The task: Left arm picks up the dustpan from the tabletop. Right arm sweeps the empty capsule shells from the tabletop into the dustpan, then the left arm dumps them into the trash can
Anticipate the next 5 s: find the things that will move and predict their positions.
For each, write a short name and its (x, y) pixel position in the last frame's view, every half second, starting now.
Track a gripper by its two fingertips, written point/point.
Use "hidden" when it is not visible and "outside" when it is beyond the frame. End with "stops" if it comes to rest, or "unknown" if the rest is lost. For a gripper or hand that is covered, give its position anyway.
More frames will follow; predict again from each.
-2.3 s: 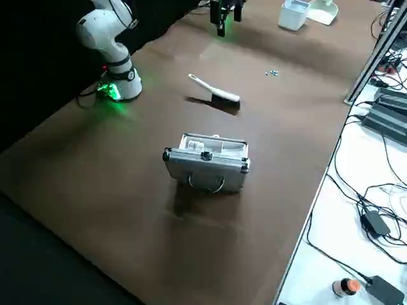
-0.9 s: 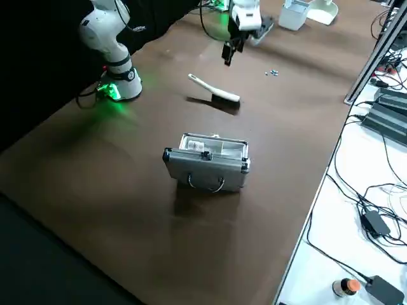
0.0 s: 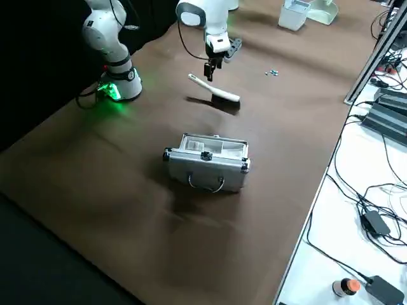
left gripper: (209, 81)/(219, 69) (206, 84)/(215, 73) (203, 88)/(211, 76) (200, 91)/(207, 80) (201, 91)/(207, 81) (200, 90)/(206, 81) (200, 89)/(205, 81) stops

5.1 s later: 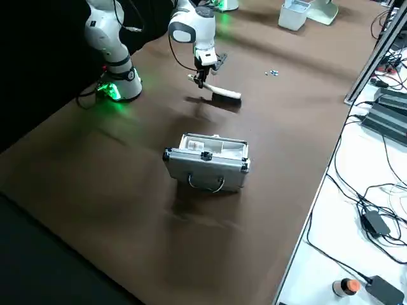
white hand brush: (219, 91) (223, 90) (227, 88) (235, 84) (242, 78) (250, 75) (261, 74) (268, 75) (267, 75) (269, 77) (272, 78)
pale green dustpan: (322, 10) (320, 9) (318, 8) (319, 6) (325, 3) (327, 1) (323, 3) (315, 12) (303, 28) (293, 42) (287, 51)
left gripper: (200, 88)/(203, 83) (204, 85)/(207, 81) (208, 82)/(211, 78) (216, 78)/(218, 74) (223, 72)/(225, 67) (231, 67)/(234, 63) (243, 67)/(246, 63) (250, 68)/(252, 63) (249, 69)/(252, 64) (251, 71)/(254, 66) (254, 73)/(257, 68)
right gripper: (326, 2)/(331, 3) outside outside outside outside outside outside outside outside (307, 23)/(312, 25) (299, 31)/(304, 34)

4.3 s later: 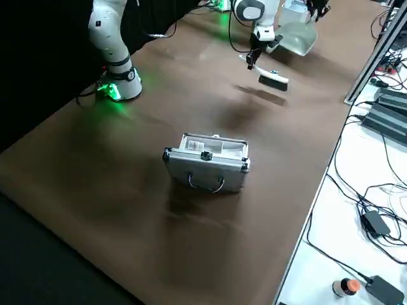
white hand brush: (267, 76) (271, 78) (270, 77) (266, 75) (263, 72) (263, 72) (265, 71) (268, 69) (268, 67) stops
pale green dustpan: (297, 37) (289, 47) (286, 52) (284, 54) stops
left gripper: (249, 69)/(252, 65) (253, 72)/(256, 68) (252, 71)/(255, 67) (249, 69)/(252, 65) (246, 67)/(249, 62) (247, 66)/(250, 62) (249, 66)/(252, 62) (252, 64)/(255, 60) (252, 63)/(255, 58) stops
right gripper: (311, 18)/(316, 21) (302, 28)/(307, 31) (298, 33)/(303, 35) (297, 35)/(302, 38) (295, 37)/(301, 40) stops

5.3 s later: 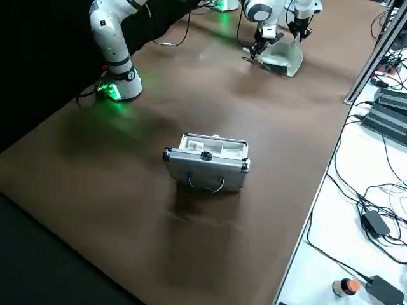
white hand brush: (268, 63) (268, 61) (267, 59) (269, 58) (270, 57) (273, 56) (275, 55) (276, 52) (280, 49) (285, 46) (279, 49)
left gripper: (252, 59)/(255, 55) (251, 58)/(254, 53) (251, 57)/(254, 52) (252, 55)/(255, 51) (254, 53)/(257, 49) (257, 51)/(260, 47) (259, 49)/(262, 45) (260, 46)/(263, 42) (263, 44)/(266, 40) (266, 41)/(269, 37) (258, 44)/(262, 39)

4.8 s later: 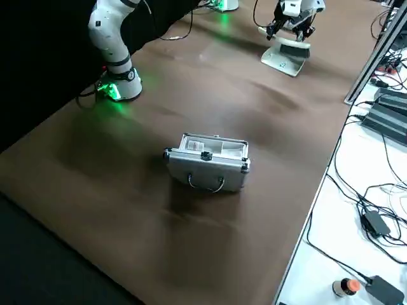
white hand brush: (288, 44) (265, 57) (243, 69) (231, 74) (220, 77) (209, 81) (208, 83) stops
pale green dustpan: (285, 57) (287, 52) (290, 48) (301, 33) (313, 17) (325, 1) hidden hidden hidden hidden hidden
blue and white capsule shells: (280, 64) (283, 57) (286, 50) hidden hidden hidden hidden hidden hidden hidden hidden
left gripper: (268, 39)/(271, 35) (244, 50)/(248, 46) (221, 61)/(224, 57) (209, 66)/(213, 62) (200, 71)/(203, 66) (190, 75)/(193, 70) (189, 78)/(192, 73) (188, 81)/(191, 76) stops

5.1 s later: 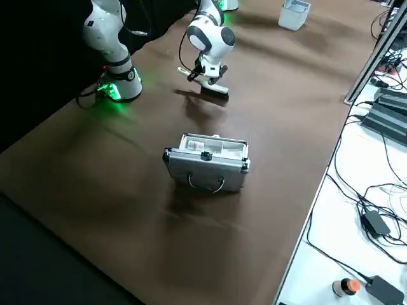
left gripper: (189, 81)/(193, 76) (189, 79)/(198, 71) (200, 76)/(211, 66) (216, 73)/(228, 60) (232, 69)/(245, 55) (238, 54)/(250, 40) (244, 40)/(255, 25) (246, 30)/(257, 15) (240, 31)/(251, 16) (234, 31)/(246, 16) (231, 32)/(242, 17)

